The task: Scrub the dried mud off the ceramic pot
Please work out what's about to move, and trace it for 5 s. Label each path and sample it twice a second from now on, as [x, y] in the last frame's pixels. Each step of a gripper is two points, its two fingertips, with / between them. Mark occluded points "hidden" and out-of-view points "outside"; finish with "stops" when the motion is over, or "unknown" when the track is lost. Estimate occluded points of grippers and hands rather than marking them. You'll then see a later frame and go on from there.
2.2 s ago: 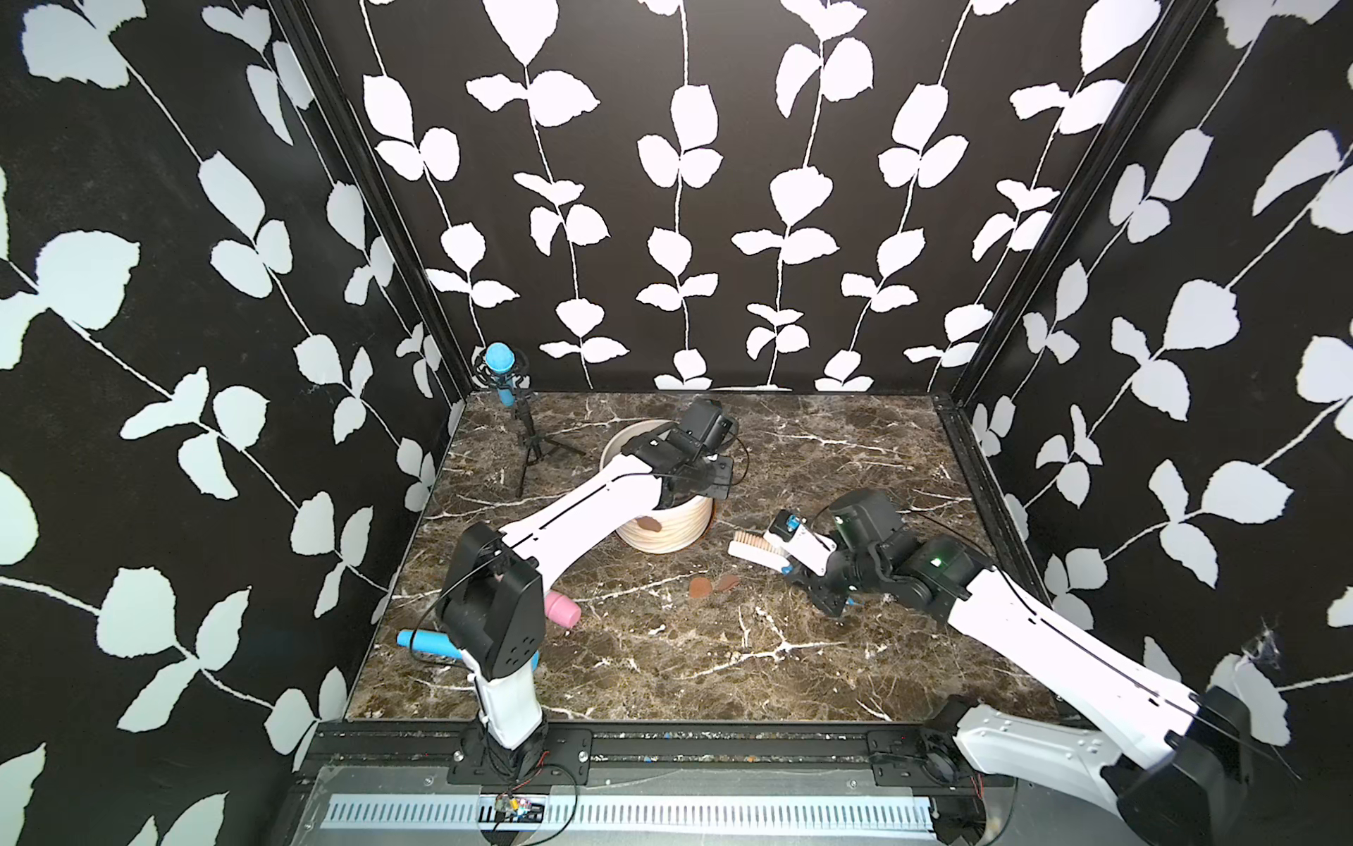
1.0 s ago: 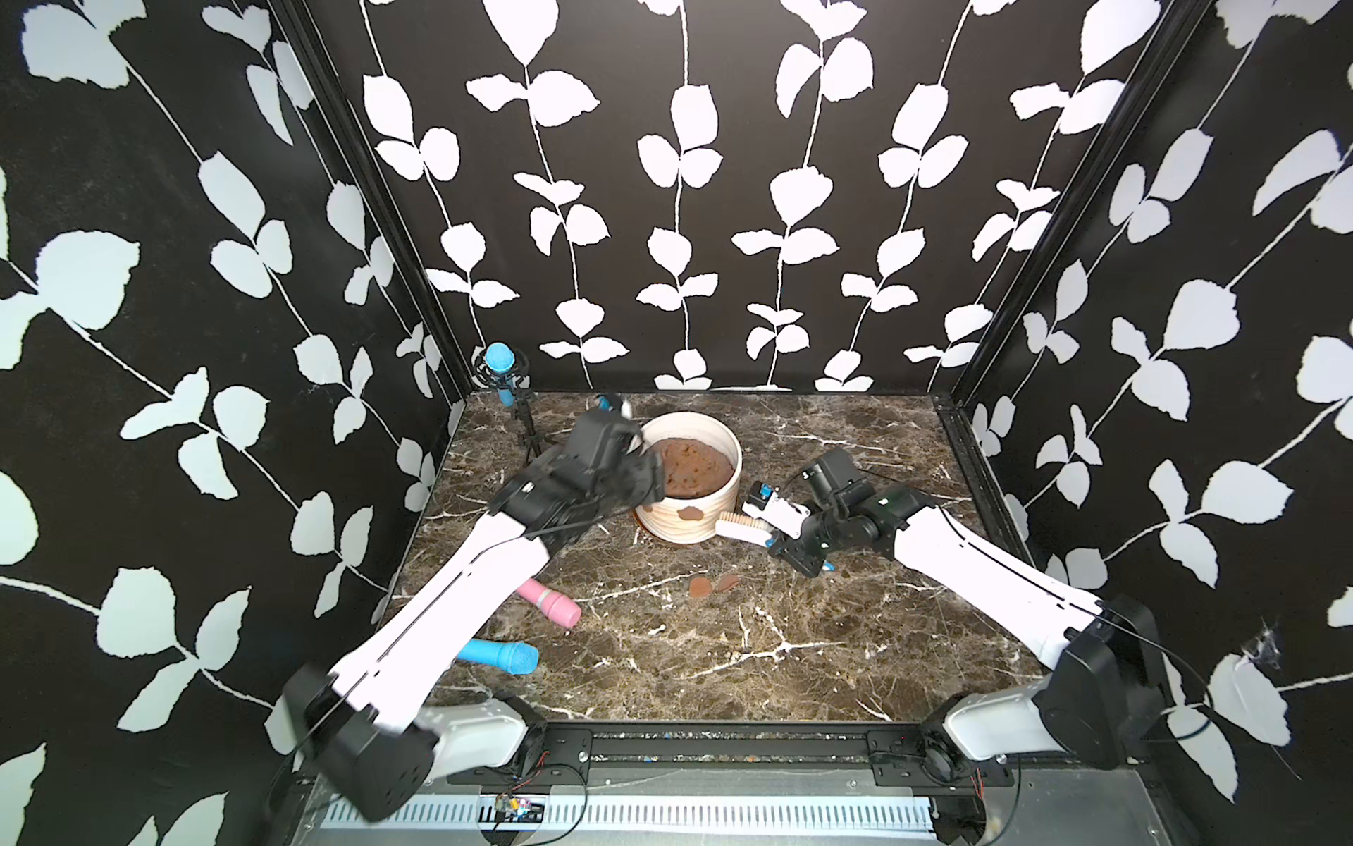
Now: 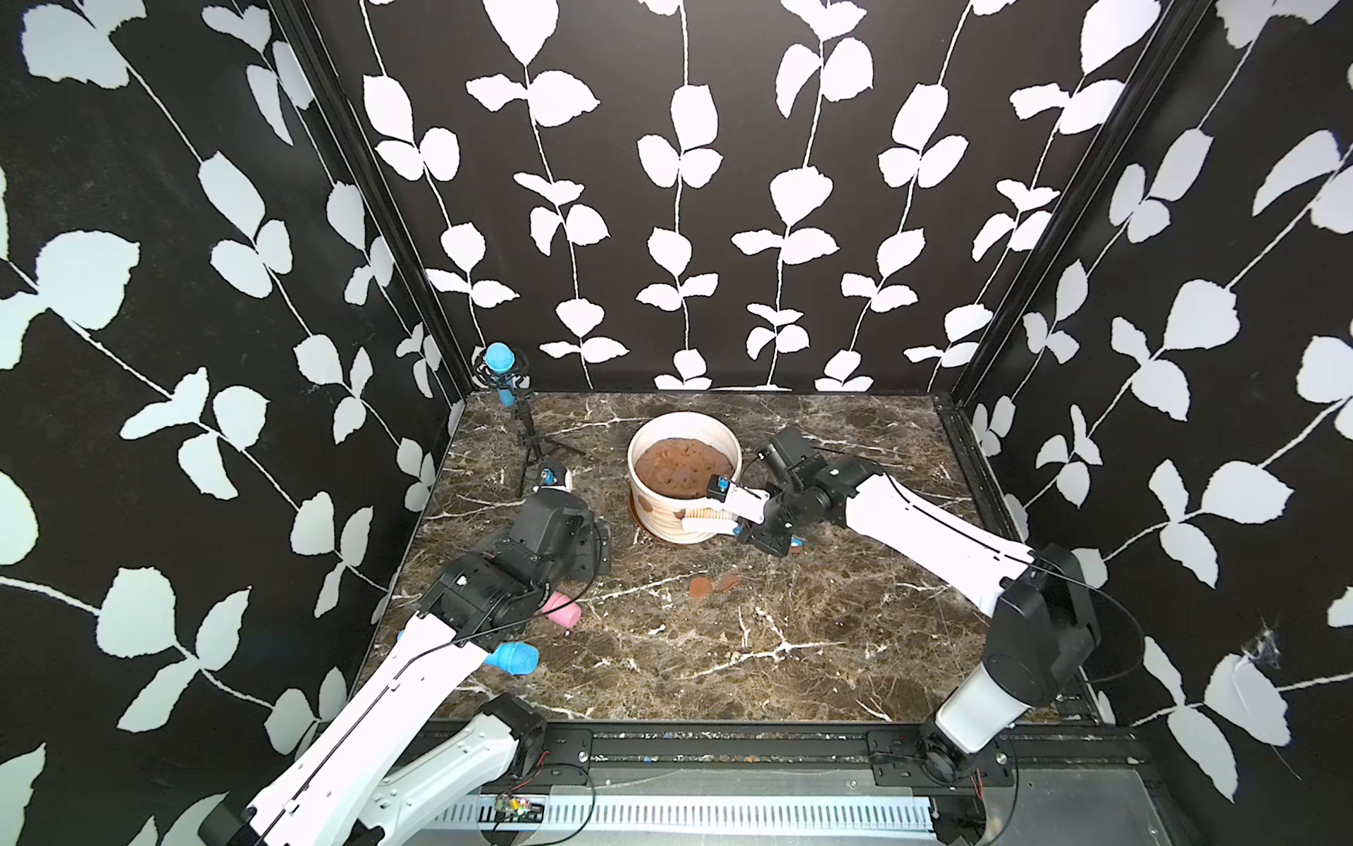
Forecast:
blue-handled scrub brush: [742, 529] [742, 571] [767, 558] [797, 530] [806, 526] [810, 532] [810, 542] [808, 555] [797, 565] [766, 552] [730, 533]
robot's left gripper: [545, 535]/[602, 533] [565, 532]/[622, 536] [668, 491]/[698, 524] [711, 506]/[715, 530] [708, 507]/[713, 532] [691, 482]/[698, 502] [703, 502]/[704, 504] [722, 493]/[724, 496] [731, 474]/[735, 475] [716, 466]/[742, 470] [575, 477]/[633, 472]
robot's right gripper: [739, 541]/[740, 536] [732, 578]/[732, 573] [792, 545]/[794, 539] [803, 537]/[805, 531] [804, 537]/[807, 531] [815, 546]/[817, 541] [813, 551]/[814, 546] [808, 565]/[810, 559] [794, 582]/[795, 576] [766, 542]/[767, 537] [738, 537]/[739, 533]

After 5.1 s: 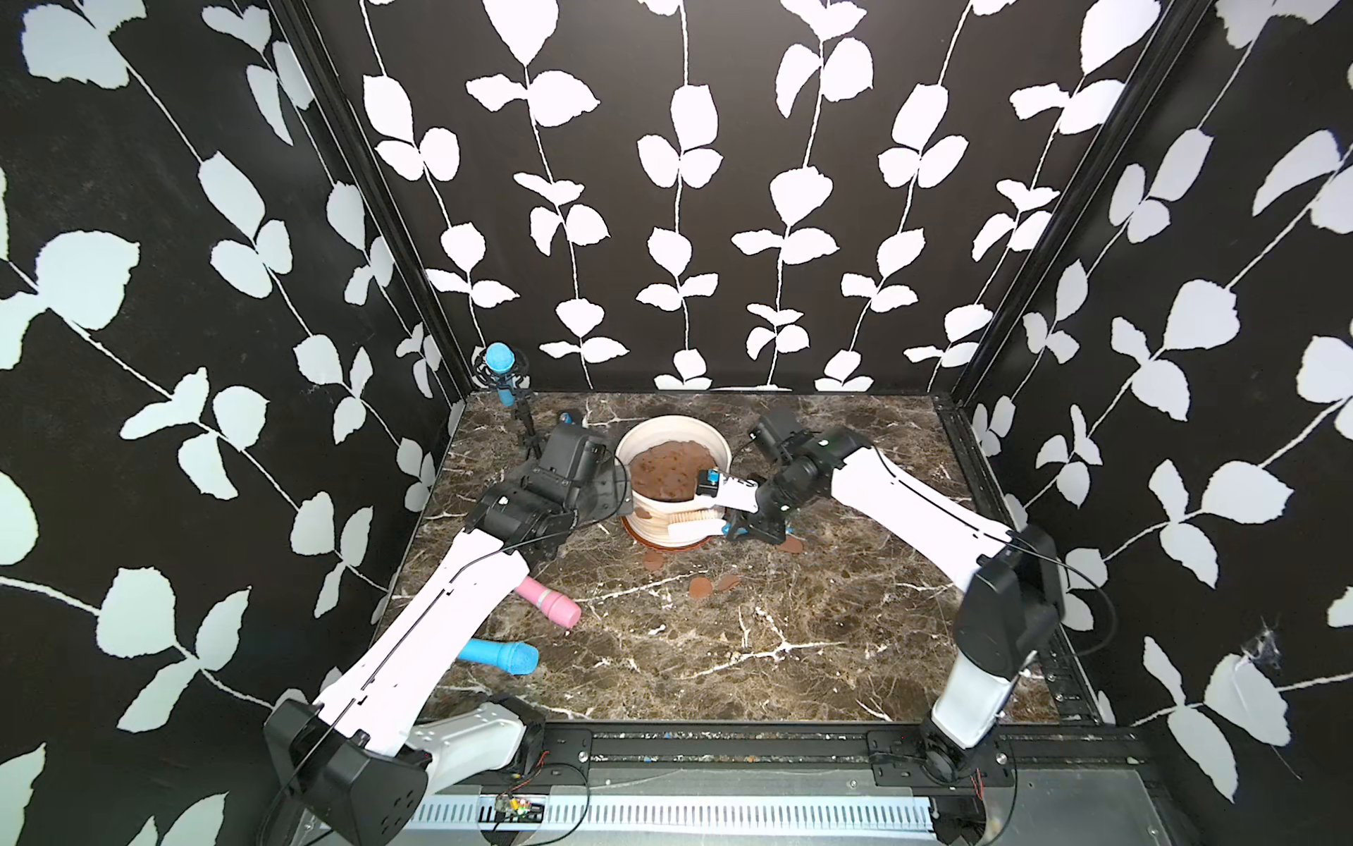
blue-handled scrub brush: [723, 529] [753, 535] [763, 540] [743, 538] [782, 550] [781, 545] [783, 546] [790, 563] [779, 566] [773, 564] [767, 558]
robot's left gripper: [563, 489]/[622, 483] [559, 509]/[617, 502] [566, 515]/[623, 509] [573, 520]/[629, 512] [579, 521]/[634, 512] [579, 522]/[633, 512] [586, 521]/[640, 516] [643, 460]/[682, 496] [682, 484]/[693, 508] [695, 498]/[695, 500] [721, 486]/[722, 487]
robot's right gripper: [730, 538]/[730, 533] [753, 543]/[754, 540] [758, 559]/[760, 555] [741, 549]/[743, 546] [778, 559]/[780, 556] [729, 551]/[731, 548] [778, 555]/[782, 553] [785, 576]/[787, 572] [780, 580]/[782, 576] [777, 578]/[779, 574] [769, 571]/[770, 566]

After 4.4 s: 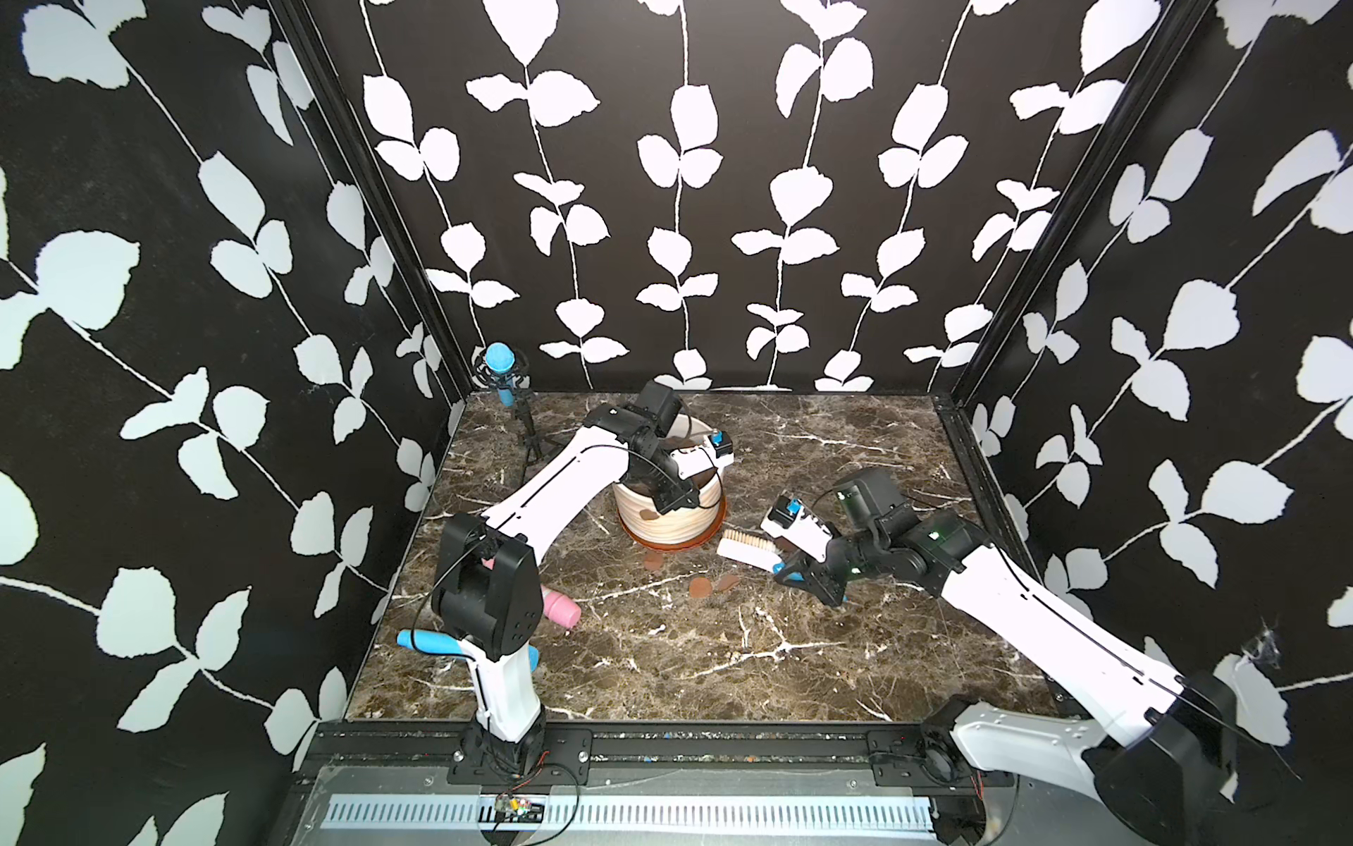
blue-handled scrub brush: [774, 565] [768, 559] [771, 565] [760, 548] [777, 552] [816, 559] [862, 545] [883, 548] [877, 565] [863, 571] [860, 571]
robot's left gripper: [694, 501]/[695, 503] [714, 488]/[716, 490] [737, 480]/[743, 482] [728, 468]/[746, 470] [640, 476]/[679, 479] [591, 515]/[641, 516] [567, 534]/[621, 528] [544, 550]/[601, 539] [552, 555]/[607, 550] [524, 546]/[582, 541] [522, 530]/[576, 536]
robot's right gripper: [777, 579]/[779, 574] [771, 570]/[772, 565] [775, 579]/[777, 574] [751, 564]/[753, 560] [771, 560]/[774, 557] [809, 571]/[812, 568] [853, 541]/[858, 540] [885, 549]/[890, 550] [872, 567]/[878, 568] [883, 513]/[940, 522] [881, 536]/[937, 536]

